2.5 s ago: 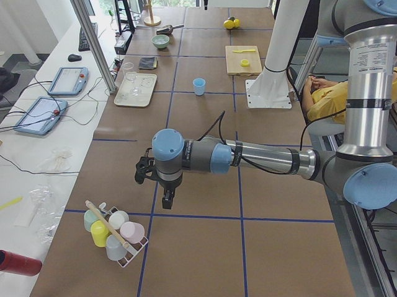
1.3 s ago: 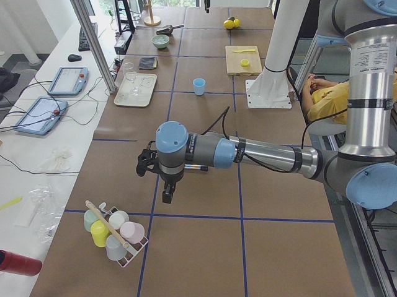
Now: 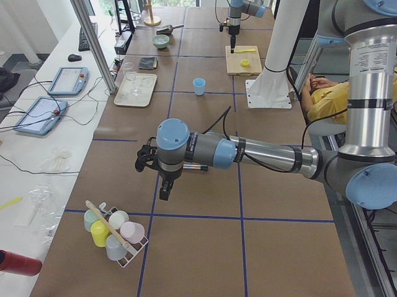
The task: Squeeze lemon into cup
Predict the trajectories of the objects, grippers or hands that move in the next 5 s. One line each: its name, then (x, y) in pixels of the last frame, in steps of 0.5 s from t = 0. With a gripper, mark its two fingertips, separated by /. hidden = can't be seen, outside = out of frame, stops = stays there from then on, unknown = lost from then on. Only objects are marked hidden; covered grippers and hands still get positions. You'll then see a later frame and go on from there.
robot's left gripper: (166, 196)/(173, 175) (165, 196)/(173, 175) (167, 194)/(174, 172) (168, 191)/(175, 169) (170, 190)/(177, 169) (171, 190)/(178, 168) stops
robot's right gripper: (232, 54)/(231, 49) (244, 63)/(244, 56) (245, 65)/(245, 58) (243, 65)/(244, 57) (242, 66)/(243, 58) (242, 67)/(243, 59) (242, 67)/(244, 59) (244, 67)/(245, 60) (244, 67)/(245, 61) (245, 66)/(245, 61) (244, 63)/(245, 59)

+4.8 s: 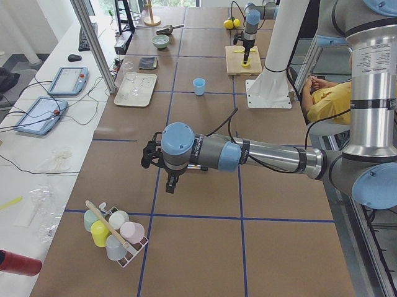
yellow lemon slice: (246, 62) (231, 63) (216, 64) (206, 67) (201, 73) (198, 76) hidden hidden hidden hidden hidden
robot's left gripper: (172, 187)/(178, 166) (172, 188)/(179, 166) (173, 188)/(180, 166) (175, 186)/(182, 164) (175, 182)/(182, 161) (176, 183)/(183, 161) (176, 183)/(183, 162) (176, 182)/(183, 161) (173, 178)/(180, 158) (171, 172)/(176, 155) (173, 175)/(178, 160)
robot's right gripper: (245, 64)/(246, 60) (239, 63)/(241, 59) (219, 67)/(222, 64) (196, 73)/(200, 70) (193, 80)/(197, 77) (196, 80)/(201, 77) (198, 82)/(203, 78) (198, 82)/(203, 77) (198, 63)/(203, 58) (198, 45)/(200, 40) (200, 42)/(202, 36)

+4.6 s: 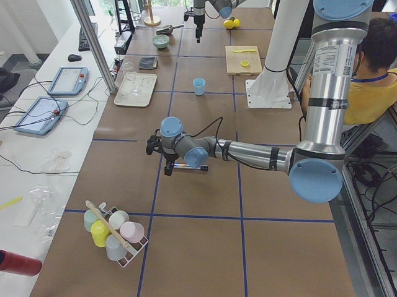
steel muddler with black tip: (187, 167) (187, 166) (186, 164) (186, 156) (183, 117) (180, 79) (181, 62) (189, 61) (192, 65) (193, 69) (192, 72)
robot's left gripper: (170, 174)/(175, 158) (174, 175)/(179, 161) (176, 174)/(179, 166) (175, 158)/(177, 154) (171, 107)/(174, 103) (171, 69)/(174, 66) (174, 55)/(178, 52) (184, 56)/(187, 53) (186, 60)/(189, 58) (186, 64)/(189, 62) (186, 67)/(188, 65)
robot's right gripper: (199, 43)/(201, 37) (201, 42)/(202, 35) (201, 41)/(203, 35) (202, 41)/(203, 35) (203, 39)/(205, 33) (203, 38)/(205, 32) (201, 35)/(203, 30) stops

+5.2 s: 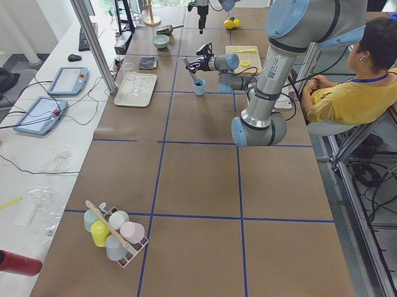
steel muddler with black tip: (192, 74) (192, 70) (193, 66) (193, 63) (193, 71) (193, 80) (194, 103) (194, 133) (194, 160) (195, 165) (196, 166)
robot's left gripper: (186, 68)/(188, 66) (186, 71)/(189, 68) (187, 72)/(189, 70) (187, 59)/(190, 57) (182, 46)/(185, 44) (187, 68)/(190, 66) (177, 100)/(180, 98) (178, 141)/(180, 137) (184, 165)/(184, 161) (185, 169)/(185, 165) (185, 170)/(186, 165)

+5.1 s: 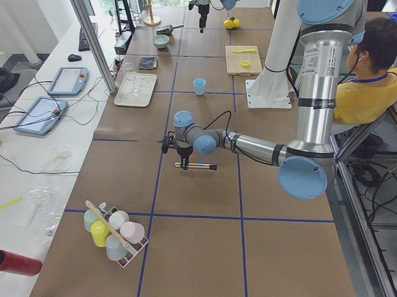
robot's left gripper: (185, 170)/(186, 165) (186, 170)/(187, 166) (186, 171)/(187, 167) (186, 173)/(187, 164) (183, 164)/(187, 151) (161, 165)/(170, 149) (160, 199)/(170, 179) (169, 217)/(179, 197) (178, 215)/(185, 193) (183, 210)/(187, 188) (179, 212)/(184, 190)
robot's right gripper: (202, 33)/(204, 28) (202, 33)/(204, 28) (202, 33)/(204, 28) (202, 33)/(204, 28) (202, 33)/(204, 28) (201, 27)/(202, 21) (203, 12)/(203, 8) (205, 8)/(204, 3) stops

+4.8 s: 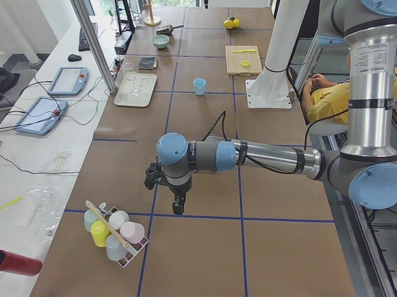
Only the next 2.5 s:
robot's left gripper: (181, 211)/(186, 189) (176, 211)/(182, 189) (171, 206)/(177, 185) (173, 209)/(179, 187) stops

